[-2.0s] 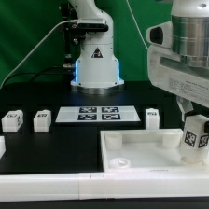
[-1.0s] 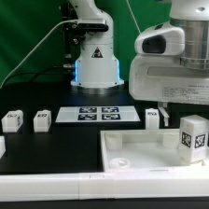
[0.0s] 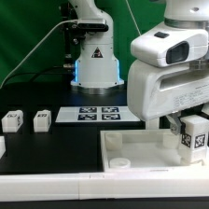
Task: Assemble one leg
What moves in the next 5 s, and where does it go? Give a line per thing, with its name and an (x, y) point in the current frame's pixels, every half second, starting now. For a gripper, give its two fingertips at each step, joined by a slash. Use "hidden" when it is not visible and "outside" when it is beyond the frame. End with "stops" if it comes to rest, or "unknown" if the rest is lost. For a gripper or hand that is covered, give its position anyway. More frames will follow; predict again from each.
white table leg with tags: (194, 140) (193, 140) (194, 140) (194, 139) (193, 139) (192, 138) (192, 138) (192, 138) (191, 139) (190, 139) (192, 139)
gripper: (179, 133)/(203, 124) (183, 131)/(198, 126) (183, 129)/(202, 128) (188, 126)/(207, 130) (192, 125)/(206, 133) (185, 121)/outside (176, 125)/outside (173, 131)/outside (176, 133)/(205, 125) (183, 131)/(199, 127) (183, 130)/(203, 130)

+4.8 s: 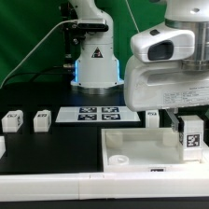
white table leg with tags: (191, 139) (194, 140) (194, 140) (192, 141) (192, 142) (193, 142) (193, 142) (193, 142) (192, 141) (194, 142) (195, 141)
gripper: (183, 130)/(201, 127) (185, 128)/(205, 132) (189, 127)/(203, 134) (192, 127)/(201, 135) (185, 124)/outside (179, 128)/outside (171, 134)/outside (177, 134)/(204, 130) (182, 133)/(200, 131) (183, 132)/(203, 133) (190, 130)/(207, 136)

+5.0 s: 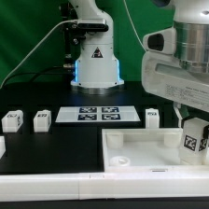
white square tabletop: (153, 152) (153, 152) (152, 153) (152, 153) (152, 153) (152, 153) (152, 152) (151, 152) (151, 150) (151, 146) (151, 142)
gripper: (190, 130)/(207, 136) (195, 129)/(204, 137) (190, 125)/outside (176, 125)/outside (170, 129)/outside (171, 134)/outside (182, 132)/(199, 130) (182, 131)/(201, 131) (188, 128)/(207, 133) (193, 127)/(207, 134) (201, 126)/(207, 135)

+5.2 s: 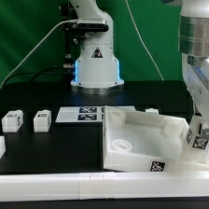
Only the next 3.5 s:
white table leg with tags: (197, 138) (187, 144) (187, 144) (187, 144) (185, 144) (184, 144) (176, 142) (163, 139)
white square tabletop: (152, 141) (148, 153) (148, 153) (148, 153) (146, 153) (145, 152) (139, 147) (132, 140)
gripper: (201, 126)/(206, 135) (196, 122)/outside (175, 124)/outside (164, 130)/(207, 132) (163, 131)/(205, 131) (174, 131)/(194, 131) (171, 128)/(190, 132) (159, 123)/(174, 131)

